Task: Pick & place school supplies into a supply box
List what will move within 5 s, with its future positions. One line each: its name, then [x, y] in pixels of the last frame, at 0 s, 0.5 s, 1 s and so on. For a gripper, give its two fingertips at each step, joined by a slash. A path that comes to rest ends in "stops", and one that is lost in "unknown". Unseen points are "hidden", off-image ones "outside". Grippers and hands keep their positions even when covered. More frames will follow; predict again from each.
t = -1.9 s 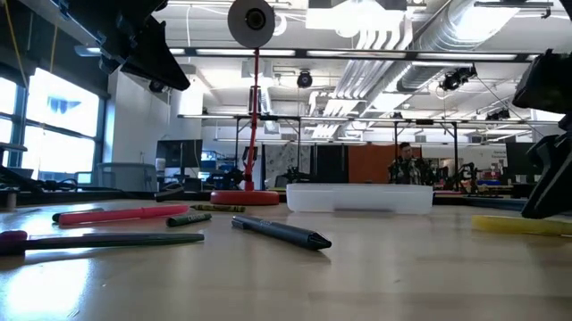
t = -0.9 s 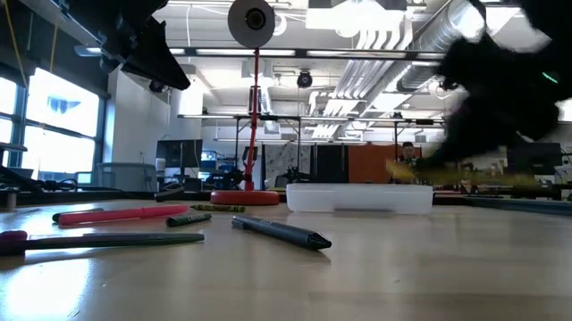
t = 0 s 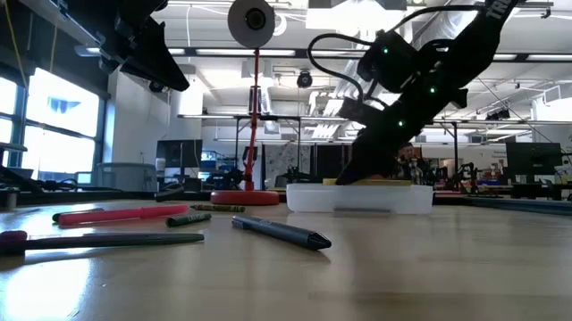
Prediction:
orange pencil: hidden hidden hidden hidden hidden hidden hidden [416, 154] [374, 163] [362, 185] hidden
robot's right gripper: [337, 184]/[338, 183] [331, 154]/[332, 152] outside/[555, 120] outside outside outside outside [367, 118]/[366, 117] [341, 139]/[341, 139] [340, 174]/[340, 173] [340, 133]/[337, 132]

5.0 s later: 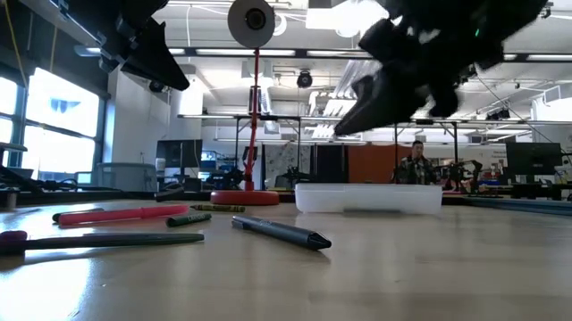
yellow crayon: hidden hidden hidden hidden [518, 195] [428, 190] [356, 186] hidden hidden hidden hidden
robot's left gripper: [185, 85]/[188, 83] [185, 85]/[188, 83] [185, 85]/[189, 82] [185, 85]/[189, 82] [185, 85]/[188, 83] [185, 85]/[188, 83] [183, 88]/[185, 87] [187, 84]/[189, 83] [228, 140]/[228, 138] [229, 186]/[227, 185] [241, 203]/[239, 203]
robot's right gripper: [340, 133]/[337, 132] outside outside outside [534, 198]/[532, 197] [341, 153]/[342, 152] [367, 191]/[366, 190] [355, 186]/[355, 182] [325, 99]/[326, 99] [328, 82]/[329, 85] [327, 82]/[329, 85]

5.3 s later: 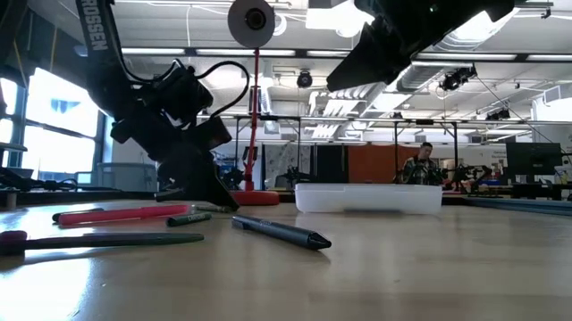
yellow-green crayon: [212, 209] [212, 209] [212, 209] [215, 209] [229, 208] [242, 208] [247, 207] [251, 207] [252, 207] [251, 207] [262, 192]
robot's left gripper: [236, 213]/[235, 213] [261, 162]/[261, 161] [238, 161]/[233, 158] [223, 199]/[216, 199] [239, 203]/[234, 204] [268, 172]/[262, 172] [269, 178]/[265, 177] [273, 215]/[267, 213] [266, 238]/[260, 237] [262, 243]/[256, 244] [272, 215]/[271, 214]

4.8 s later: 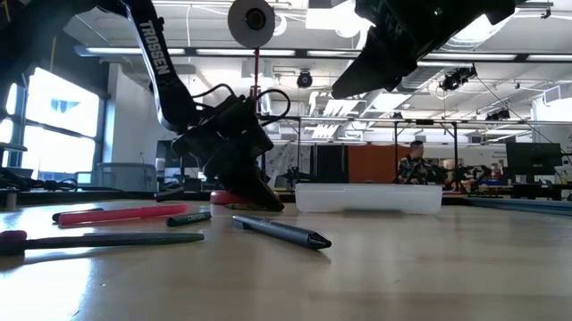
yellow-green crayon: [251, 207] [278, 170] [310, 148] [352, 177] hidden hidden hidden hidden hidden hidden hidden
black pen: [281, 232] [281, 232] [281, 232] [281, 232] [281, 232] [281, 232] [281, 232] [281, 232] [278, 232] [283, 231] [298, 227]
robot's left gripper: [267, 234]/[267, 233] [277, 185]/[277, 185] [347, 132]/[347, 131] [381, 179]/[382, 178] [375, 185]/[379, 184] [346, 111]/[348, 106] [269, 26]/[270, 18] [256, 35]/[258, 28] [255, 35]/[258, 28] [254, 36]/[257, 30] [250, 41]/[253, 35]
robot's right gripper: [333, 90]/[334, 93] [333, 90]/[334, 93] [338, 87]/[338, 92] [363, 81]/[361, 85] [377, 101]/[375, 105] [368, 112]/[366, 117] [281, 171]/[286, 173] [260, 202]/[269, 201] [254, 206]/[263, 206] [264, 246]/[271, 240] [293, 262]/[294, 260]

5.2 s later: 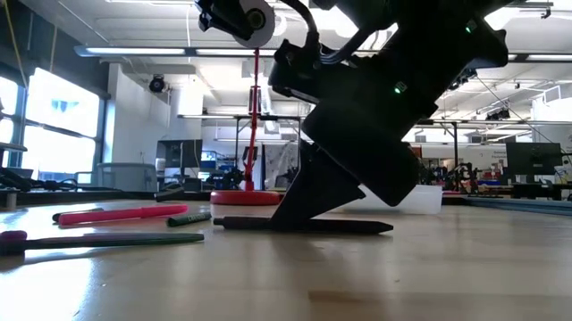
black pen: [303, 225] [361, 119] [366, 166] hidden hidden hidden hidden hidden hidden hidden hidden
dark green crayon: [189, 218] [189, 218] [189, 218] [189, 218] [189, 218] [189, 218] [231, 199] [273, 180] [316, 173] hidden hidden
robot's left gripper: [250, 41]/[253, 35] [250, 41]/[253, 36] [245, 44]/[248, 37] [213, 34]/[216, 25] [150, 15]/[156, 5] [144, 11]/outside stops
robot's right gripper: [294, 260]/[295, 257] [345, 122]/[345, 121] [351, 175]/[351, 174] [353, 183]/[354, 181] [281, 109]/[277, 111] [197, 209]/[191, 203] [203, 231]/[196, 226] [231, 221]/[231, 220] [317, 170]/[317, 170] [339, 201]/[339, 199] [268, 131]/[269, 131]

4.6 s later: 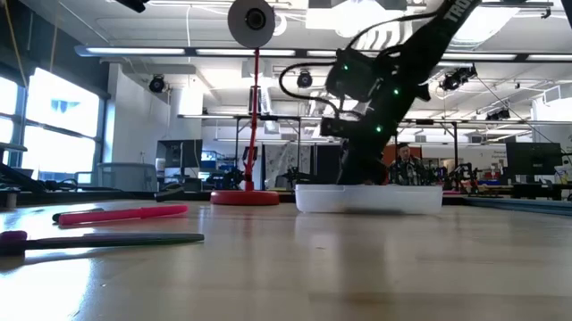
pink highlighter: [123, 214] [123, 214] [123, 214] [123, 214] [132, 211] [170, 185] [258, 131] [354, 131] [374, 179] hidden hidden
dark green marker: [79, 214] [79, 214] [79, 214] [79, 214] [55, 213] [5, 208] stops
robot's left gripper: [144, 11]/[149, 1] [145, 11]/[150, 0] [145, 10]/outside [143, 12]/[148, 0] [141, 13]/[146, 3] [142, 13]/[146, 3] [121, 28]/[127, 19] [83, 54]/[95, 49] [53, 71]/[59, 66] outside outside
robot's right gripper: [336, 197]/[336, 195] [251, 116]/[251, 115] [178, 137]/[177, 134] [139, 197]/[138, 193] [169, 232]/[166, 227] [180, 242]/[180, 241] [277, 119]/[277, 119] [368, 144]/[368, 143] [383, 188]/[383, 188] [377, 185]/[377, 182] [376, 184]/[376, 182]

